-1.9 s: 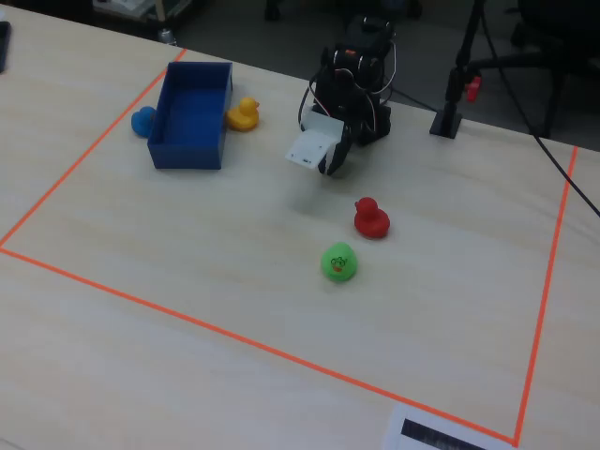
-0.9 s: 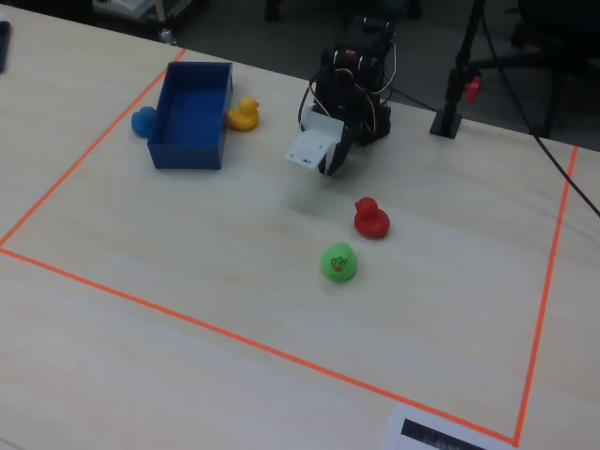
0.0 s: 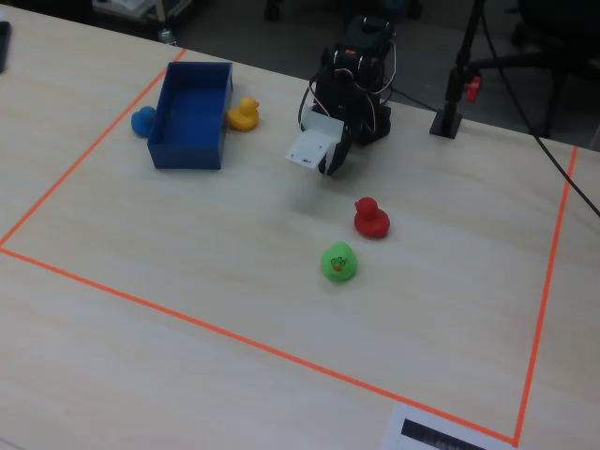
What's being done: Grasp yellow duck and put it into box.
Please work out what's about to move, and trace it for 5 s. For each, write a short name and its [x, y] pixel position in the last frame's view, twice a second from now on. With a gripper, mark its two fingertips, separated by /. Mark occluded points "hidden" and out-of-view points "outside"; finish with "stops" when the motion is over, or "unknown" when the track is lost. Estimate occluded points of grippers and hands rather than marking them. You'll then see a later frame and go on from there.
black robot gripper: [322, 172]/[329, 174] [311, 172]/[321, 175] [301, 172]/[313, 176] [255, 126]/[256, 132] [241, 61]/[221, 65] [271, 64]/[244, 76] [273, 80]/[247, 96] [267, 95]/[242, 114] [261, 102]/[238, 125] [258, 105]/[235, 129] [256, 105]/[238, 128]

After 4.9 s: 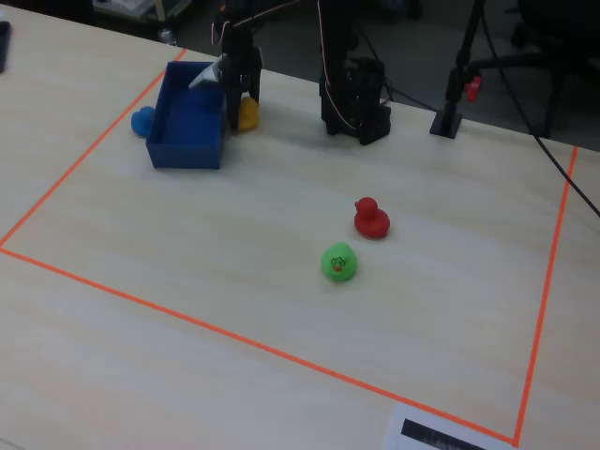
yellow rubber duck: [244, 115] [248, 105] [243, 80] [212, 87] [181, 95] [187, 110] [191, 123] stops
black robot gripper: [256, 105]/[233, 130] [256, 98]/[250, 116] [252, 73]/[242, 92] [222, 81]/[210, 99] [192, 88]/[179, 107] [197, 96]/[182, 113] [201, 101]/[184, 116] [201, 88]/[184, 101] [218, 72]/[213, 82] [272, 103]/[270, 110] [310, 149]/[316, 152]

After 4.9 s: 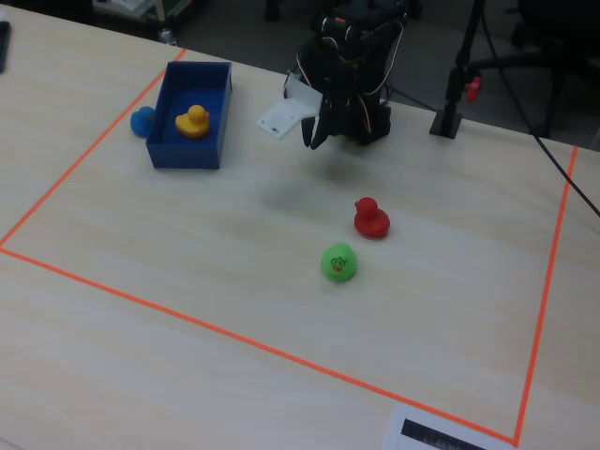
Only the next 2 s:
black robot gripper: [307, 145]/[313, 148] [320, 166]/[327, 169] stops

